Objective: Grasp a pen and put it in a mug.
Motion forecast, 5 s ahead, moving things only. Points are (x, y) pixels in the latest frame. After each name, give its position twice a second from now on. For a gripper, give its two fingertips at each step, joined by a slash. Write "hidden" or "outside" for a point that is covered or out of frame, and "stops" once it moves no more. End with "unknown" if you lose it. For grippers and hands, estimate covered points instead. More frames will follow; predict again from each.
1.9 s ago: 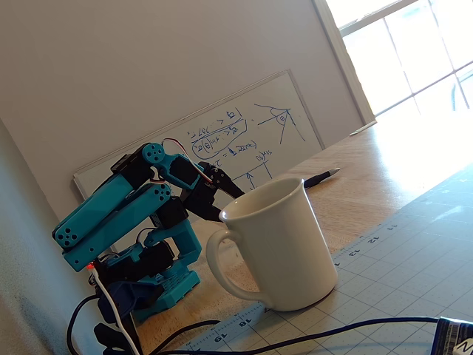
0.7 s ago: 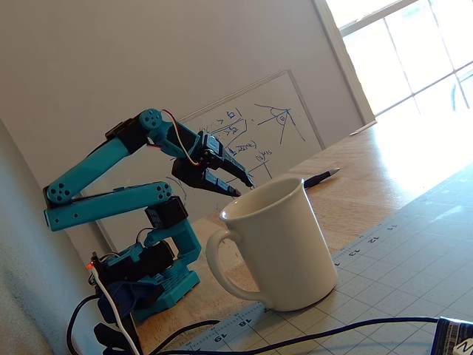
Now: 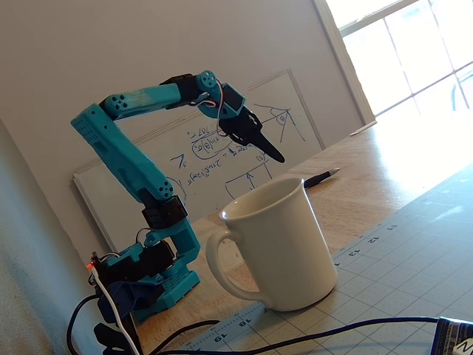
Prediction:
gripper: (276, 153)/(283, 159) (298, 166)/(305, 174) (302, 180)/(308, 188) (301, 179)/(301, 179) (301, 179)/(301, 179) (305, 174)/(311, 182) (313, 166)/(321, 175) (315, 167)/(321, 175) (319, 173)/(323, 175) (319, 174)/(324, 176) (323, 177)/(330, 181)

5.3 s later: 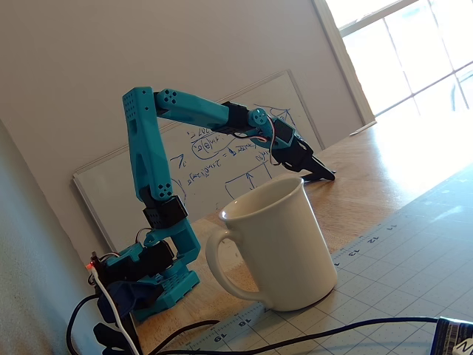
dark pen with silver tip: (296, 180) (296, 180) (297, 180) (301, 179) (301, 180) (298, 182) (292, 182) (282, 163) (290, 108) (256, 66) (228, 45)
gripper: (325, 175)/(331, 181) (327, 171)/(330, 180) (323, 171)/(326, 179) (327, 171)/(332, 178) (329, 171)/(333, 176) (329, 174)/(331, 176) (318, 173)/(319, 175) (301, 143)/(303, 143) (305, 60)/(307, 59) outside outside

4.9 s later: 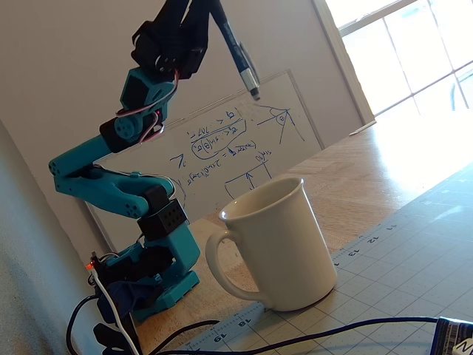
dark pen with silver tip: (228, 32) (226, 96) (244, 129) (264, 177) (280, 220) stops
gripper: outside (215, 27)/(210, 27) (236, 64)/(231, 64) (244, 69)/(225, 67) (281, 41)/(273, 31) (293, 129)/(294, 121) (257, 171)/(259, 167) (253, 204)/(255, 200) (254, 223)/(257, 219) stops

